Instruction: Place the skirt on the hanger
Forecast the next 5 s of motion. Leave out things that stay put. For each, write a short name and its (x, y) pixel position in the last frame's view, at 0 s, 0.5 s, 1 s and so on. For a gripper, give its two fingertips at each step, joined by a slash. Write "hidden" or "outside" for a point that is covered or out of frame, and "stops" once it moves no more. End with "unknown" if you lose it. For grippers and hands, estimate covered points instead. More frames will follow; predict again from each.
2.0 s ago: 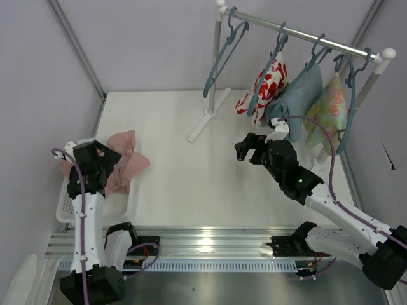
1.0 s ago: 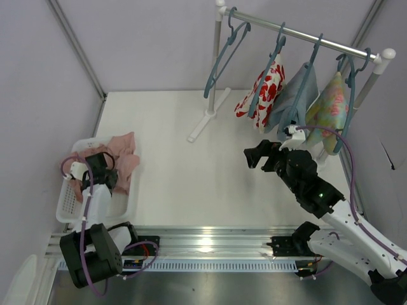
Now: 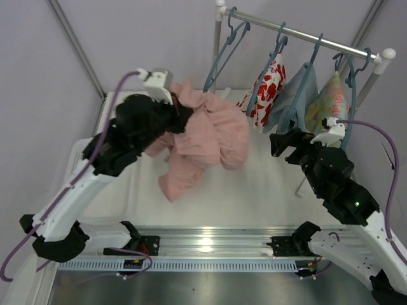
pink skirt: (198, 137) (208, 179) (200, 182) (200, 182) (190, 161) (197, 169) (207, 182) (211, 184) stops
robot's left gripper: (190, 109)/(190, 109) (197, 166)/(202, 167) (159, 156)/(181, 153) (167, 180)/(181, 177) (169, 151)/(169, 151) (169, 127)/(169, 127) (222, 176)/(228, 183) (166, 165)/(187, 164) (158, 179)/(178, 173) (154, 181)/(173, 174) (149, 172)/(169, 168)
robot's right gripper: (272, 134)/(295, 139) (265, 144)/(288, 147) (227, 166)/(247, 164) (205, 179)/(222, 174) (201, 154)/(201, 154) (220, 113)/(220, 113) (255, 142)/(259, 142) (227, 163)/(248, 157) (197, 215)/(207, 197) (200, 216)/(208, 200) (204, 195)/(204, 195)

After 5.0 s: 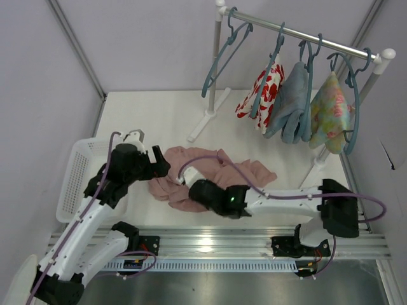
pink skirt: (211, 181) (210, 182) (213, 182) (215, 182) (215, 182) (214, 183) (201, 185) stops
robot's left gripper: (148, 168)/(169, 165) (160, 163)/(176, 168) (182, 180)/(194, 183) (187, 179)/(197, 181) (190, 176)/(191, 176) (188, 156)/(188, 156) (174, 162)/(174, 162) (179, 160)/(179, 160) (178, 161)/(178, 161) (177, 162)/(177, 162) (173, 157)/(181, 159)
robot's right gripper: (204, 192)/(204, 192) (213, 158)/(213, 158) (213, 155)/(213, 155) (215, 153)/(215, 153) (215, 153)/(215, 153) (215, 150)/(215, 150) (221, 142)/(221, 142) (205, 164)/(221, 161) (217, 175)/(228, 174) (223, 170)/(223, 170) (237, 157)/(237, 157)

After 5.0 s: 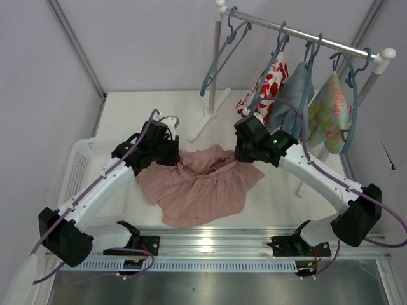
blue plastic hanger: (226, 54) (226, 54) (226, 54) (226, 54) (221, 57) (212, 62) (203, 66) (179, 123) (168, 177) (175, 178) (186, 176)
robot's left gripper: (173, 158)/(179, 159) (166, 85)/(190, 94) (202, 61)/(221, 70) (213, 59)/(225, 65) (217, 57)/(226, 61) (218, 54)/(220, 55) (202, 68)/(203, 69) (159, 139)/(161, 140) (153, 190)/(155, 191) (161, 190)/(162, 191) (175, 180)/(176, 182)
robot's right gripper: (236, 158)/(236, 158) (230, 159)/(230, 159) (226, 160)/(226, 160) (227, 161)/(227, 161) (228, 160)/(228, 160) (230, 158)/(230, 158) (231, 157)/(231, 157) (230, 156)/(230, 156) (230, 151)/(230, 151) (229, 152)/(229, 152) (226, 157)/(226, 157)

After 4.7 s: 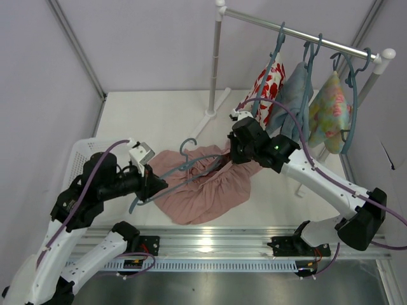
pink skirt: (200, 183) (204, 185) (206, 187) (208, 188) (209, 188) (211, 188) (214, 188) (216, 188) (218, 188) (221, 190) (225, 192)
blue plastic hanger: (179, 175) (192, 177) (201, 179) (206, 181) (211, 182) (215, 184) (216, 185) (218, 186) (220, 186) (226, 183) (231, 181)
robot's left gripper: (167, 183)/(168, 184) (182, 181)/(183, 182) (193, 187)/(194, 188) (199, 188)/(200, 189) (204, 188)/(205, 189) (206, 189)/(207, 191) (207, 189)/(208, 190) (209, 189)/(210, 190) (210, 190)/(211, 191) (211, 187)/(212, 189) (172, 153)/(188, 157)
robot's right gripper: (231, 156)/(231, 156) (224, 156)/(224, 156) (224, 164)/(224, 164) (225, 170)/(238, 168) (225, 182)/(240, 175) (221, 170)/(236, 163) (219, 167)/(232, 161) (218, 168)/(230, 163) (223, 169)/(232, 167) (231, 168)/(232, 168) (244, 165)/(245, 165)

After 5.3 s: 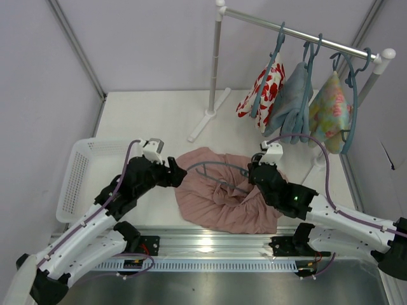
pink skirt: (229, 192) (231, 191) (233, 191) (234, 191) (234, 191) (230, 190) (225, 188) (216, 184) (198, 173) (198, 168) (193, 171)
blue plastic hanger: (235, 180) (239, 179) (242, 178) (243, 178) (243, 177) (239, 177) (234, 174) (222, 162) (207, 156) (204, 144) (199, 147)
robot's left gripper: (170, 168)/(186, 171) (195, 185)/(205, 190) (213, 183)/(222, 188) (220, 182)/(220, 182) (206, 174)/(206, 174) (194, 159)/(194, 159) (179, 153)/(179, 153) (179, 139)/(179, 139) (177, 131)/(177, 131) (179, 135)/(179, 135) (161, 126)/(185, 137)
robot's right gripper: (251, 164)/(252, 164) (255, 164)/(256, 164) (259, 165)/(260, 165) (261, 165)/(262, 165) (265, 166)/(266, 166) (257, 169)/(258, 169) (253, 167)/(254, 167) (237, 155)/(238, 155) (214, 143)/(215, 142) (211, 129)/(212, 128) (203, 130)/(203, 130)

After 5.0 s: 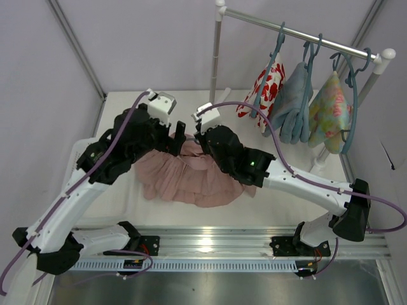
pink skirt: (193, 171) (196, 166) (185, 181) (184, 179) (180, 185) (179, 185) (177, 182) (176, 178) (175, 174) (183, 152) (199, 116)
blue plastic hanger: (199, 147) (208, 137) (196, 148) (194, 147) (190, 150) (188, 150) (184, 147) (180, 143) (175, 138) (183, 116) (200, 79)
robot's left gripper: (161, 126)/(185, 137) (160, 135)/(176, 156) (177, 150)/(185, 165) (180, 146)/(190, 163) (159, 130)/(178, 150) (181, 139)/(192, 153) (186, 146)/(191, 153) (189, 150)/(190, 151) (176, 145)/(177, 145) (172, 124)/(173, 125) (199, 72)/(200, 73)
robot's right gripper: (203, 130)/(203, 130) (209, 123)/(210, 122) (197, 134)/(198, 133) (195, 135)/(196, 134) (190, 137)/(190, 137) (188, 137)/(188, 136) (190, 131)/(191, 130) (190, 133)/(191, 132) (180, 124)/(195, 116) (210, 118)/(232, 115) (256, 128)/(280, 124)

